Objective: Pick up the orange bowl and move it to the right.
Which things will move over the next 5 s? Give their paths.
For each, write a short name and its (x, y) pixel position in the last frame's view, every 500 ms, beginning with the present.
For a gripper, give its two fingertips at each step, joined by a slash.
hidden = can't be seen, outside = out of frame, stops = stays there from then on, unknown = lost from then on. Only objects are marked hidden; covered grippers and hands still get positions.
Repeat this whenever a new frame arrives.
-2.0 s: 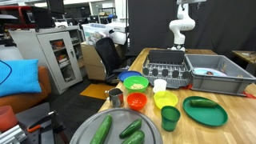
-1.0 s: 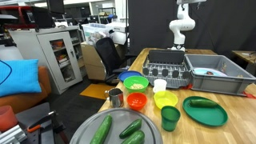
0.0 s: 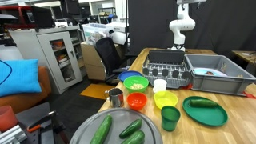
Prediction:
gripper: (77, 14)/(70, 18) (109, 40)/(97, 38) (112, 59)/(100, 54) (115, 61)/(104, 56) (133, 81)/(120, 74) (135, 89)/(123, 81) (136, 93)/(125, 84) (143, 106)/(132, 95) (147, 114)/(137, 103) (147, 111)/(142, 106) (146, 104)/(145, 103)

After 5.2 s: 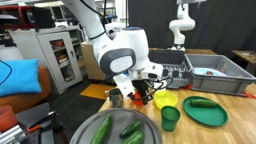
orange bowl: (139, 97) (131, 100) (128, 109) (130, 126) (137, 139) hidden hidden hidden hidden hidden hidden
gripper: (145, 103)/(145, 102) (136, 107)/(136, 106) (129, 117)/(129, 116) outside outside outside outside outside outside outside outside

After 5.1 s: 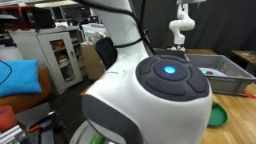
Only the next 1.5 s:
gripper: outside outside/(164, 142) outside/(142, 128) outside/(119, 129)

